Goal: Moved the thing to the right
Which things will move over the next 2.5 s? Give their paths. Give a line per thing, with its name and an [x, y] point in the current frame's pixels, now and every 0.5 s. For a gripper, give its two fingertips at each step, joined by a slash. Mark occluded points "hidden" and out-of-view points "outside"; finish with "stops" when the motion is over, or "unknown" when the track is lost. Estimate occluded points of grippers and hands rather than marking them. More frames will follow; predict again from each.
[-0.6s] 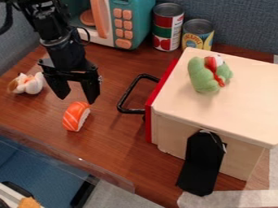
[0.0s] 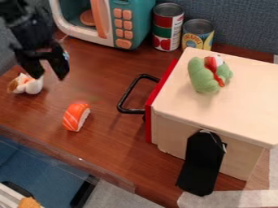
white and brown plush toy: [27, 84] [27, 84] [23, 86] [21, 88] [46, 67] [95, 59]
black robot gripper: [37, 78]/[61, 79] [19, 68]/[43, 73] [21, 86]/[45, 93] [24, 88]/[40, 92] [51, 65]/[64, 69] [98, 58]/[110, 61]

